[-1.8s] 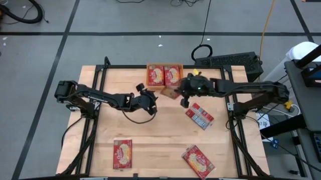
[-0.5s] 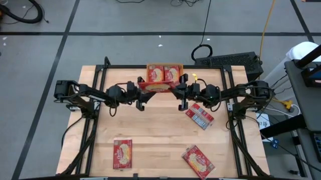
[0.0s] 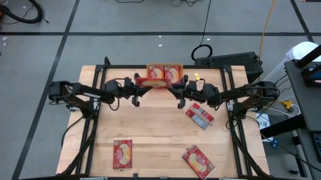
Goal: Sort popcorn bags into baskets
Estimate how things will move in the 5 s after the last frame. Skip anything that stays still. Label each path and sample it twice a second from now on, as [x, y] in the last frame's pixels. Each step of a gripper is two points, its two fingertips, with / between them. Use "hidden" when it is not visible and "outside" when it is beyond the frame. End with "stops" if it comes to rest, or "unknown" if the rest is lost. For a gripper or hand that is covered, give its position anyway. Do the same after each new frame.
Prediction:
red popcorn bag: [153, 83] [152, 90] [150, 99] [150, 99] [155, 92] [166, 77] [172, 68] [173, 69] [174, 70] [176, 72] [173, 75]
robot's left gripper: [153, 86]/[153, 87] [147, 93]/[147, 93] [146, 101]/[146, 101] [145, 102]/[145, 102] [144, 95]/[146, 101] [146, 95]/[147, 101] [148, 98]/[149, 104] stops
robot's right gripper: [167, 87]/[168, 85] [169, 88]/[172, 82] [156, 98]/[157, 90] [153, 98]/[153, 96] [157, 93]/[157, 93] [170, 73]/[170, 72] [174, 67]/[175, 67] [175, 69]/[176, 68] [178, 72]/[178, 72] [179, 70]/[182, 69] [177, 74]/[180, 72]

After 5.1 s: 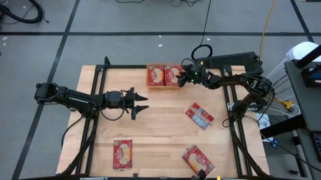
red popcorn bag: [122, 154] [122, 154] [122, 154] [122, 154] [122, 154] [131, 135] [142, 112] [146, 102] [145, 102] [144, 101] [144, 97]
robot's left gripper: [148, 99]/[149, 106] [146, 107]/[147, 114] [133, 129]/[133, 136] [118, 136]/[119, 144] [117, 140]/[117, 146] [124, 140]/[124, 140] [138, 110]/[138, 110] [142, 96]/[142, 96] [142, 95]/[142, 95] [141, 92]/[141, 92] [141, 88]/[141, 88]
robot's right gripper: [176, 75]/[179, 73] [173, 76]/[174, 75] [167, 101]/[167, 99] [169, 103]/[169, 101] [169, 103]/[169, 101] [168, 102]/[169, 100] [166, 101]/[167, 96] [161, 102]/[163, 96] [147, 104]/[150, 98] [149, 108]/[150, 100] [148, 103]/[150, 97]

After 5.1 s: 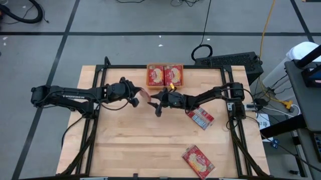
red popcorn bag: [144, 95] [149, 96] [151, 97] [154, 97] [154, 100] [153, 100] [152, 94] [150, 79] [155, 70] stops
robot's left gripper: [141, 88]/[141, 88] [143, 92]/[143, 92] [135, 92]/[139, 98] [137, 93]/[140, 99] [141, 96]/[143, 103] [151, 100]/[152, 105] [152, 98]/[152, 99] [150, 79]/[150, 80] [152, 72]/[152, 73] [154, 76]/[154, 76] [152, 75]/[153, 76]
robot's right gripper: [148, 102]/[150, 97] [151, 95]/[151, 94] [153, 98]/[153, 98] [156, 95]/[156, 95] [156, 100]/[156, 99] [156, 100]/[156, 100] [158, 96]/[159, 94] [176, 94]/[177, 90] [184, 94]/[185, 90] stops

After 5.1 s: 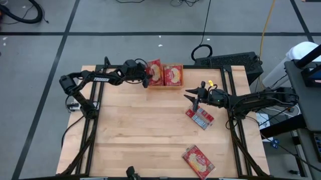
robot's left gripper: [151, 74]/[153, 76] [148, 68]/[151, 72] [154, 70]/[156, 74] [158, 78]/[159, 79] [156, 80]/[156, 81] [156, 78]/[156, 79] [154, 82]/[154, 82] [151, 76]/[152, 77] [157, 96]/[157, 97] [157, 105]/[157, 106] [157, 104]/[157, 105]
robot's right gripper: [184, 94]/[185, 91] [184, 94]/[185, 91] [184, 92]/[186, 89] [183, 91]/[184, 88] [183, 92]/[184, 88] [183, 92]/[184, 89] [183, 92]/[184, 89] [183, 94]/[185, 90] [187, 110]/[188, 106] [194, 128]/[196, 123] [208, 131]/[210, 126]

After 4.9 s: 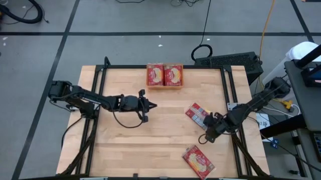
red popcorn bag: [200, 116] [200, 116] [197, 117] [188, 114] [176, 109] [173, 104] [169, 102] [163, 101] [160, 101] [158, 100] [168, 93]
robot's left gripper: [157, 105]/[157, 106] [155, 102]/[155, 103] [153, 100]/[154, 101] [157, 106]/[157, 107] [168, 110]/[167, 118] [173, 104]/[173, 108] [167, 94]/[168, 95] [156, 97]/[156, 97] [156, 99]/[156, 100] [156, 96]/[157, 101] [138, 89]/[141, 94]
robot's right gripper: [206, 132]/[208, 127] [210, 126]/[211, 121] [207, 126]/[207, 122] [196, 121]/[196, 121] [183, 114]/[183, 114] [180, 108]/[180, 108] [180, 97]/[181, 94] [173, 91]/[175, 85] [160, 104]/[161, 97] [160, 102]/[160, 102] [174, 95]/[174, 95]

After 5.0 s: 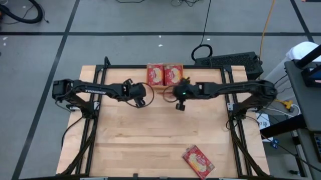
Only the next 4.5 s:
red popcorn bag: [168, 93] [171, 82] [162, 84] [156, 86] [154, 89] [153, 91] [153, 95] [157, 94] [167, 80] [172, 73]
robot's left gripper: [138, 89]/[141, 94] [151, 89]/[153, 92] [157, 84]/[159, 92] [158, 87]/[158, 90] [153, 86]/[154, 87] [151, 93]/[152, 94] [151, 98]/[151, 100] [151, 98]/[151, 101] [151, 99]/[153, 107] [152, 102]/[153, 109]
robot's right gripper: [174, 95]/[174, 95] [174, 83]/[174, 83] [168, 85]/[168, 84] [160, 87]/[160, 86] [167, 89]/[169, 84] [162, 93]/[164, 85] [157, 97]/[157, 92] [159, 92]/[159, 91] [170, 76]/[170, 76] [176, 68]/[176, 68]

